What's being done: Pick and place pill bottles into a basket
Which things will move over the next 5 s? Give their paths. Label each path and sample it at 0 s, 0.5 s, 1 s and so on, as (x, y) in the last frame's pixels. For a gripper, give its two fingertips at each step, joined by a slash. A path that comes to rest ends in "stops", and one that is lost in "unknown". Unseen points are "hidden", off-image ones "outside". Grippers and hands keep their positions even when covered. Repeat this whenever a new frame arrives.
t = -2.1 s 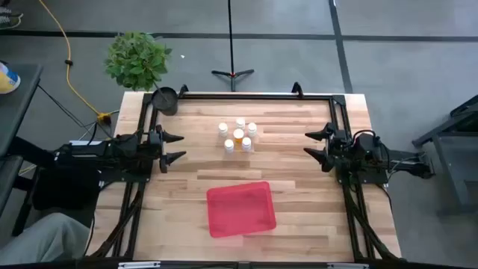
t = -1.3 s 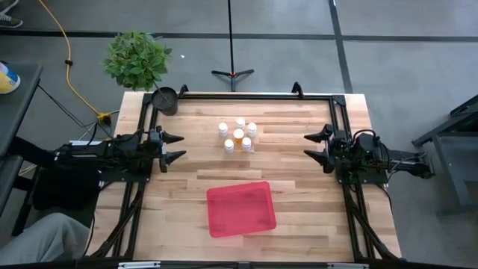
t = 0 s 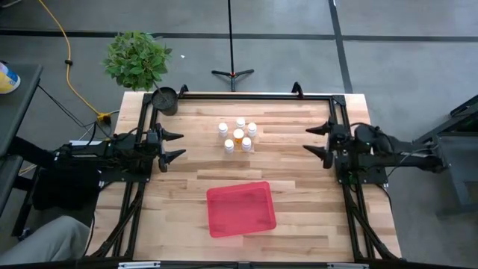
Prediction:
robot's right gripper: (301, 145)/(304, 131) (289, 137)/(294, 121) (284, 118)/(289, 103) (271, 128)/(274, 117) (263, 131)/(264, 120) (259, 127)/(262, 116) (255, 132)/(257, 120) (252, 131)/(254, 119) (251, 133)/(252, 121) stops

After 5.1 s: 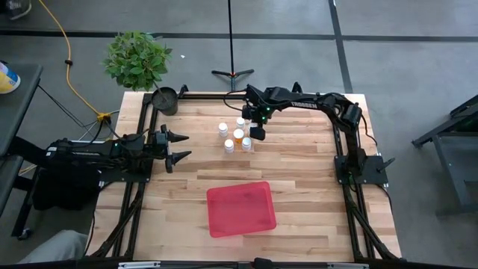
white pill bottle: (252, 130) (252, 130) (252, 130) (252, 130) hidden hidden (273, 117) stops
robot's right gripper: (250, 135)/(251, 124) (250, 134)/(251, 128) (251, 134)/(251, 129) (252, 134)/(253, 129) (256, 127)/(257, 123) (260, 120)/(260, 119) (269, 114)/(272, 106) (271, 118)/(277, 107) (274, 114)/(281, 103) (271, 115)/(279, 105) (272, 118)/(279, 108)

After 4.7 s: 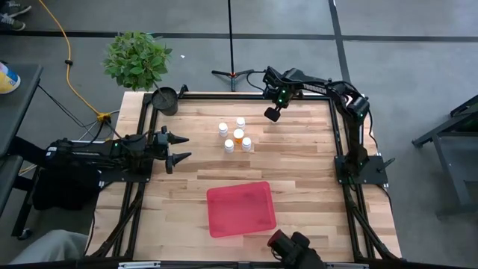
white pill bottle: (273, 117) (273, 117) (273, 117) (272, 118) (271, 120) (271, 120) (269, 117) hidden (244, 118) (247, 114) (257, 123)
robot's right gripper: (272, 118)/(279, 108) (272, 118)/(279, 109) (273, 119)/(278, 111) (273, 121)/(277, 115) (273, 121)/(276, 116) (273, 121)/(276, 116) (273, 119)/(276, 113) (262, 115)/(265, 109) (245, 122)/(246, 115) (249, 116)/(249, 109) (260, 128)/(260, 120)

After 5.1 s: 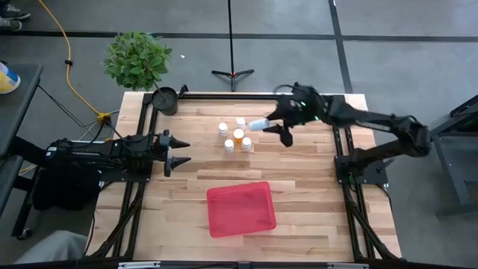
white pill bottle: (259, 125) (253, 137) (241, 148) (221, 153) (217, 153) (216, 152) stops
robot's left gripper: (189, 145)/(191, 159) (189, 133)/(190, 148) (192, 132)/(191, 148) (203, 141)/(199, 158) (207, 143)/(203, 159) (207, 141)/(203, 158) (208, 141)/(204, 158) (216, 144)/(212, 160) (221, 144)/(217, 161) stops
robot's right gripper: (262, 130)/(263, 122) (266, 143)/(266, 133) (243, 155)/(242, 144) (223, 159)/(222, 149) stops

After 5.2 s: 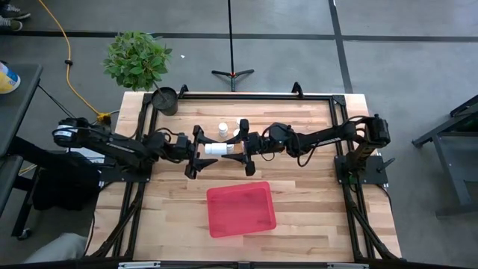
robot's right gripper: (221, 157)/(220, 147) (221, 157)/(220, 148) (221, 157)/(220, 148) (221, 157)/(220, 147) (224, 156)/(224, 147) (226, 154)/(226, 145) (226, 153)/(226, 144) (226, 154)/(226, 144) (226, 154)/(226, 143) (229, 154)/(229, 140) (245, 150)/(248, 136)

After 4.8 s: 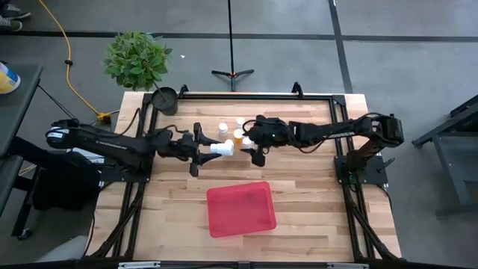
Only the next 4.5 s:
white pill bottle: (222, 149) (220, 145) (227, 151) (234, 161) (241, 178) (247, 192) hidden hidden hidden hidden
robot's left gripper: (222, 143)/(221, 154) (217, 137)/(217, 149) (225, 142)/(224, 154) (234, 152)/(232, 164) (242, 166)/(240, 177) (247, 181)/(244, 191) (249, 183)/(246, 194) (254, 187)/(252, 197) stops
robot's right gripper: (240, 149)/(242, 136) (257, 144)/(261, 131) (269, 138)/(276, 127) (281, 137)/(289, 127) stops

